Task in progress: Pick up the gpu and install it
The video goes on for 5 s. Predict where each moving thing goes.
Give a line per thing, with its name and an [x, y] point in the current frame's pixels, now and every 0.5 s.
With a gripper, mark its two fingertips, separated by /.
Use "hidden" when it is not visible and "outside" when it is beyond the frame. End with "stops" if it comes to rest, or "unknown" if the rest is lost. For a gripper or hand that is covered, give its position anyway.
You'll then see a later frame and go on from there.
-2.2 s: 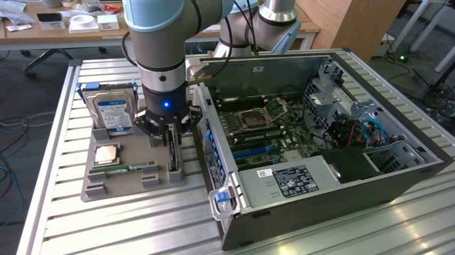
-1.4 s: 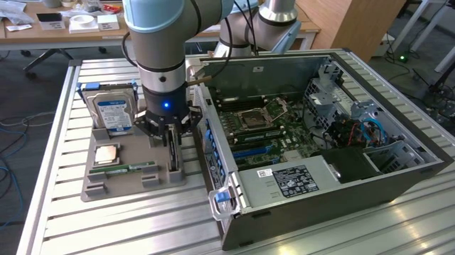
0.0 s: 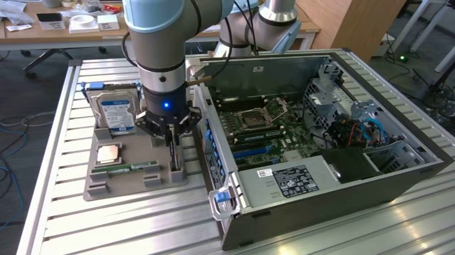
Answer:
graphics card: [173, 149] [173, 149] [173, 149] [173, 148] [172, 146] [172, 143] [172, 139] [171, 131] [170, 123] [170, 114] [169, 106]
gripper: [176, 139]/[169, 140] [176, 139]/[169, 140] [176, 139]/[169, 140] [176, 139]/[169, 140] [176, 139]/[169, 140] [176, 135]/[168, 136] [175, 130]/[168, 131] [175, 124]/[167, 125] [174, 116]/[166, 117] [173, 108]/[165, 109] [173, 102]/[164, 103]

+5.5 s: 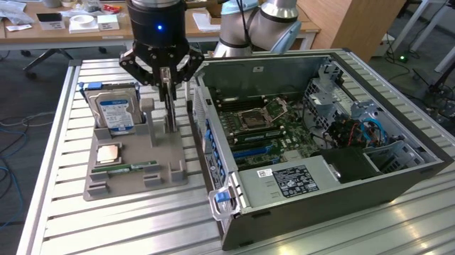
graphics card: [168, 99] [168, 93] [168, 87] [167, 81] [167, 78] [166, 76] [166, 74] [167, 74] [169, 74] [173, 74] [177, 73]
gripper: [172, 95]/[163, 96] [172, 89]/[162, 90] [171, 83]/[162, 84] [171, 78]/[161, 79] [171, 76]/[161, 77] [170, 73]/[161, 74] [170, 72]/[160, 73] [171, 72]/[161, 73] [172, 72]/[163, 73] [176, 72]/[166, 73] [180, 72]/[170, 72]

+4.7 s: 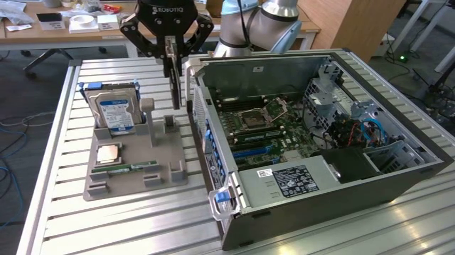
graphics card: [174, 74] [180, 73] [187, 72] [194, 72] [201, 72] [207, 72] [214, 72] [220, 71] [227, 71] [234, 71] [241, 71]
gripper: [177, 72]/[168, 72] [182, 71]/[172, 72] [188, 71]/[179, 72] [196, 70]/[186, 71] [202, 70]/[193, 70] [208, 69]/[199, 70] [213, 69]/[204, 69] [220, 68]/[211, 69] [227, 68]/[218, 68] [235, 67]/[226, 68] [243, 66]/[234, 67]

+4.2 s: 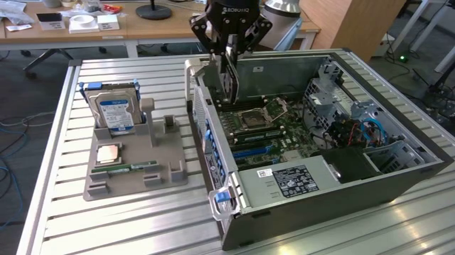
graphics card: [230, 71] [237, 71] [243, 70] [250, 70] [257, 70] [262, 70] [265, 69] [268, 69] [271, 68] [274, 68] [276, 68]
gripper: [230, 68]/[222, 68] [238, 67]/[230, 67] [245, 66]/[237, 67] [252, 66]/[243, 66] [257, 65]/[249, 66] [262, 65]/[254, 66] [266, 65]/[259, 65] [269, 64]/[261, 65] [272, 64]/[265, 65] [277, 64]/[269, 64] [279, 64]/[272, 64]

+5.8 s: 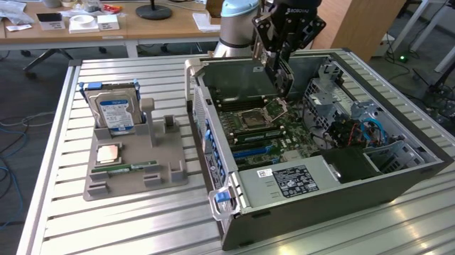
graphics card: [278, 67] [278, 67] [278, 67] [279, 67] [279, 67] [280, 67] [283, 67] [285, 67] [286, 67] stops
gripper: [280, 63]/[273, 64] [281, 63]/[273, 64] [281, 63]/[274, 64] [281, 63]/[274, 64] [282, 63]/[274, 64] [283, 63]/[276, 64] [287, 63]/[279, 64] [289, 63]/[281, 63] [289, 63]/[281, 63] [290, 63]/[283, 63] [293, 63]/[286, 63]

